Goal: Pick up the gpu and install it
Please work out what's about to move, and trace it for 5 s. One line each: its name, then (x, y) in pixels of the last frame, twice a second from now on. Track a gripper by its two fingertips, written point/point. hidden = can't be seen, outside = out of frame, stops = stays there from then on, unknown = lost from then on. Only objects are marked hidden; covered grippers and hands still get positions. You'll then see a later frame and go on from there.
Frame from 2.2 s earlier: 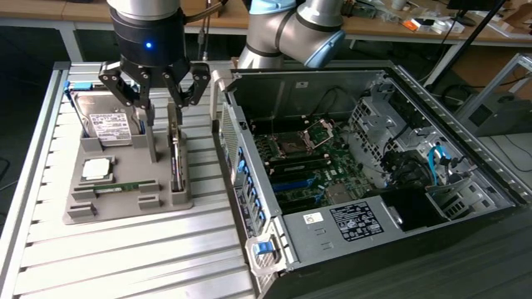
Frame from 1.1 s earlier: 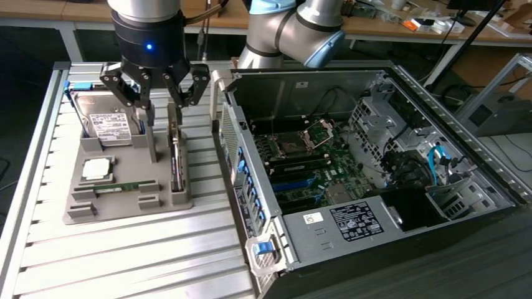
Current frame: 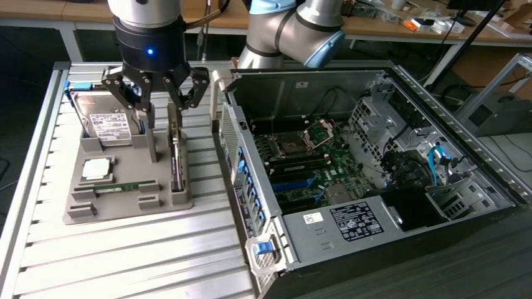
gripper: (178, 121)/(153, 122) (178, 122)/(153, 123) (178, 123)/(153, 124) (178, 125)/(154, 125) (179, 126)/(154, 127) (179, 128)/(155, 129) (181, 129)/(156, 130) (182, 130)/(157, 131) (183, 131)/(159, 132) (184, 133)/(160, 135) (184, 136)/(160, 137)

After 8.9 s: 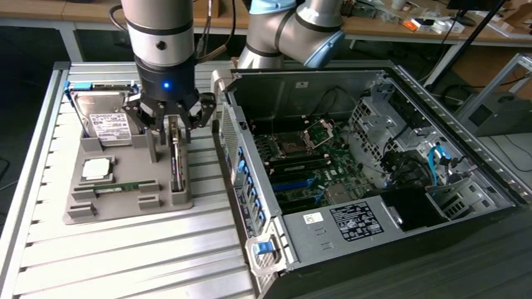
gripper: (187, 138)/(165, 140) (187, 139)/(165, 141) (187, 141)/(165, 142) (187, 143)/(166, 145) (186, 143)/(165, 144) (185, 144)/(164, 145) (185, 146)/(164, 147) (185, 148)/(164, 149) stops

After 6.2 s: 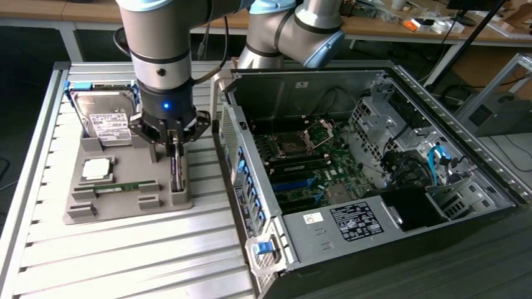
graphics card with metal bracket: (176, 155) (176, 155) (176, 155) (176, 155) (176, 155) (176, 153) (175, 151) (175, 149) (175, 147) stops
gripper: (180, 151)/(170, 152) (180, 151)/(170, 152) (180, 151)/(170, 152) (180, 151)/(170, 152) (180, 151)/(170, 151) (179, 148)/(170, 149) (179, 145)/(170, 146) (179, 142)/(169, 143) (179, 139)/(169, 140) stops

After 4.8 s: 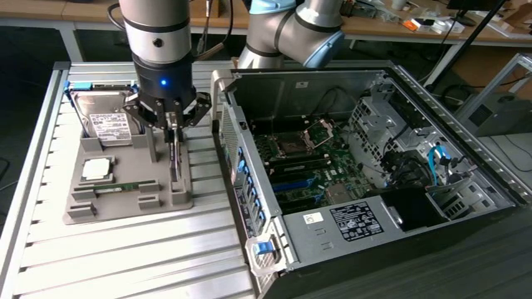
graphics card with metal bracket: (175, 144) (175, 143) (175, 143) (174, 141) (174, 140) (174, 139) (174, 137) (174, 136) stops
gripper: (179, 137)/(169, 137) (179, 136)/(169, 137) (179, 136)/(169, 136) (178, 134)/(169, 135) (178, 133)/(168, 133) (178, 132)/(168, 132) (178, 130)/(168, 131) (178, 129)/(168, 129) (178, 128)/(168, 128) stops

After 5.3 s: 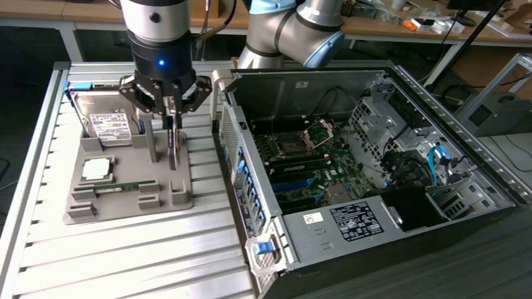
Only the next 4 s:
graphics card with metal bracket: (173, 131) (173, 128) (172, 125) (172, 123) (172, 121) (172, 119) (171, 117) (171, 115) (171, 111)
gripper: (178, 123)/(167, 124) (177, 120)/(167, 121) (177, 118)/(167, 118) (177, 115)/(166, 115) (177, 113)/(166, 113) (177, 110)/(166, 111) (177, 110)/(166, 110) (176, 107)/(166, 108) (176, 104)/(165, 104)

